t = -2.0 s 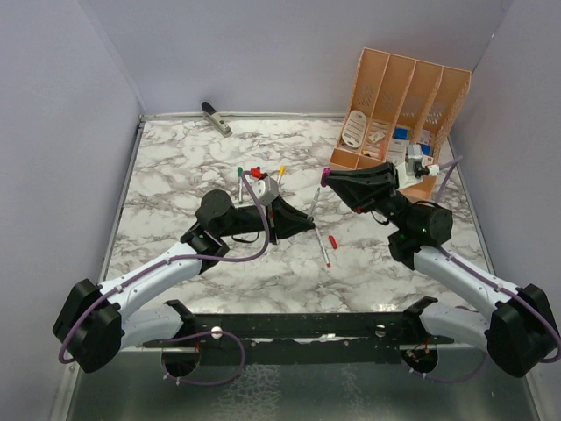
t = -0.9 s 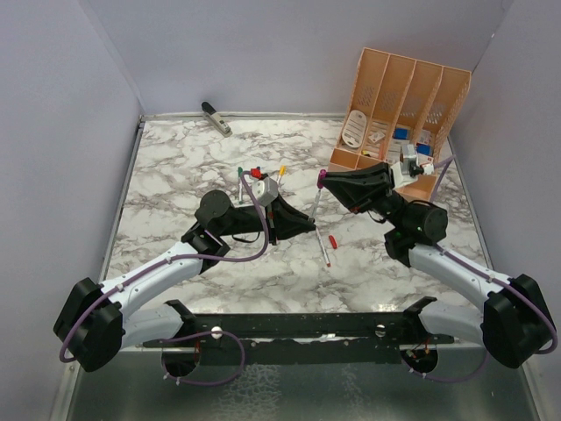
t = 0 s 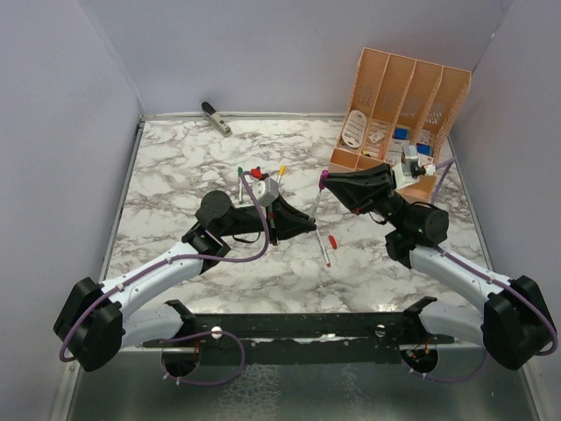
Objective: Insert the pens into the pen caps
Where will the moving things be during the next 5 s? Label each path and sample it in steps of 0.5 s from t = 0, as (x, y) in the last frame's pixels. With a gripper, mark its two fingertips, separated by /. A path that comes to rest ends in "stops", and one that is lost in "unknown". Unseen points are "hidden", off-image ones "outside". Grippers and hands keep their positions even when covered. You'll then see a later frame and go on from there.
white pen with magenta tip: (316, 207) (314, 205) (313, 204) (304, 201) (297, 197) (294, 186) (296, 181) (297, 179) (297, 182) (297, 186) (297, 187)
magenta pen cap: (323, 180) (320, 182) (317, 184) (308, 182) (300, 178) (295, 168) (301, 165) (301, 166) (302, 168) (303, 172) (303, 173)
robot's left gripper: (316, 222)/(316, 223) (316, 221)/(317, 222) (316, 219)/(316, 220) (311, 214)/(311, 214) (299, 208)/(300, 208) (299, 200)/(299, 200) (298, 191)/(299, 191) (295, 192)/(296, 192) (292, 192)/(296, 193) (288, 195)/(295, 196) (287, 197)/(295, 199)
robot's right gripper: (324, 179)/(324, 176) (321, 179)/(321, 177) (319, 181)/(319, 179) (312, 184)/(312, 182) (298, 180)/(299, 178) (293, 190)/(301, 181) (325, 174)/(338, 166) (327, 198)/(341, 196) (325, 219)/(338, 217) (330, 230)/(336, 229) (327, 242)/(334, 240)

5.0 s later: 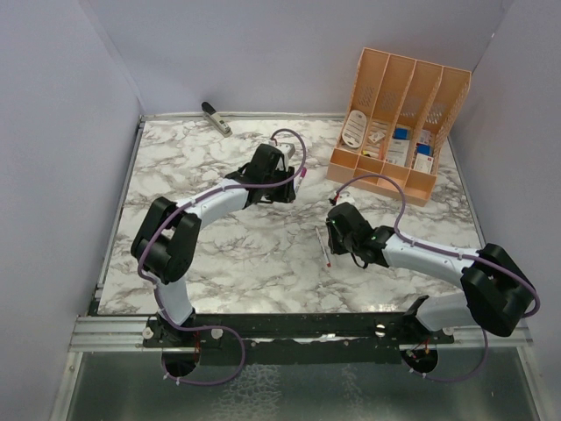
white pen with red tip: (323, 246) (323, 246) (323, 246) (321, 223) (316, 197) (314, 192) (314, 194) (315, 199) (310, 197) (300, 201) (286, 207)
robot's left gripper: (287, 195)/(295, 197) (283, 199)/(291, 200) (281, 201)/(289, 203) (282, 200)/(290, 202) (307, 206)/(311, 213) (313, 203)/(315, 211) (314, 202)/(316, 211) (314, 203)/(317, 211) (315, 203)/(317, 212) (316, 209)/(317, 209) (305, 209)/(306, 209)
robot's right gripper: (329, 242)/(335, 241) (319, 241)/(328, 238) (317, 241)/(320, 239) (319, 225)/(321, 224) (316, 185)/(318, 185) (311, 186)/(313, 185) (312, 186)/(313, 186) (317, 189)/(318, 188) (310, 192)/(311, 191) (309, 192)/(310, 191) (328, 201)/(335, 199)

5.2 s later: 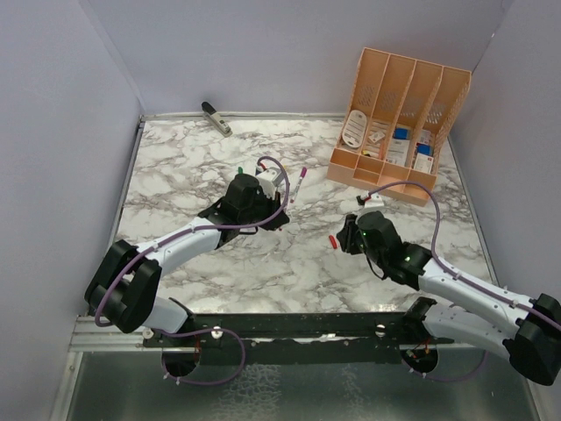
white pen with red tip: (280, 210) (281, 214) (282, 216) (283, 217) (283, 217) (283, 217) (290, 218) (305, 220) (310, 221) stops
red pen cap: (332, 241) (332, 241) hidden hidden hidden hidden hidden (324, 176) (318, 183) (316, 187) (317, 189)
robot's left gripper: (288, 219)/(289, 219) (291, 225)/(292, 225) (293, 227)/(294, 227) (294, 227)/(294, 227) (294, 227)/(294, 227) (293, 227)/(294, 227) (297, 228)/(297, 228) (316, 235)/(316, 236) stops
robot's right gripper: (338, 234)/(345, 233) (334, 246)/(346, 244) (328, 242)/(339, 239) (324, 240)/(333, 237) (325, 240)/(330, 239) (325, 241)/(327, 241) (323, 175)/(325, 175) (323, 176)/(325, 175) (319, 180)/(320, 179) (316, 184)/(318, 182) (318, 187)/(319, 185)

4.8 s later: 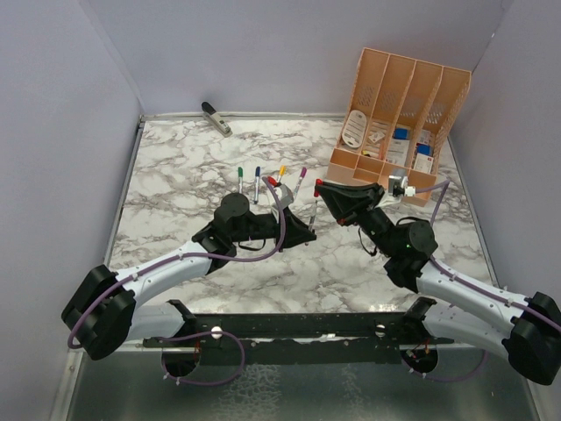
white pen with red tip: (312, 220) (312, 219) (311, 219) (308, 217) (300, 213) (297, 200) (267, 190) (241, 186) (223, 182) stops
red pen cap: (317, 188) (316, 193) (315, 194) (311, 196) (304, 192) (300, 183) (268, 174) hidden hidden (229, 166) (232, 168)
robot's left gripper: (317, 235)/(317, 236) (316, 235)/(317, 235) (316, 231)/(317, 232) (315, 226)/(316, 227) (304, 219)/(305, 219) (303, 217)/(303, 217) (278, 203)/(279, 204) (228, 184)/(229, 184) (223, 189)/(224, 189) (221, 189)/(228, 189) (209, 184)/(234, 181)
robot's right gripper: (318, 185)/(319, 183) (317, 189)/(319, 188) (315, 192)/(316, 190) (310, 194)/(311, 193) (303, 193)/(305, 192) (300, 191)/(304, 189) (332, 174)/(342, 171) (334, 184)/(344, 183) (334, 189)/(344, 187) (332, 190)/(342, 189) (341, 187)/(352, 187)

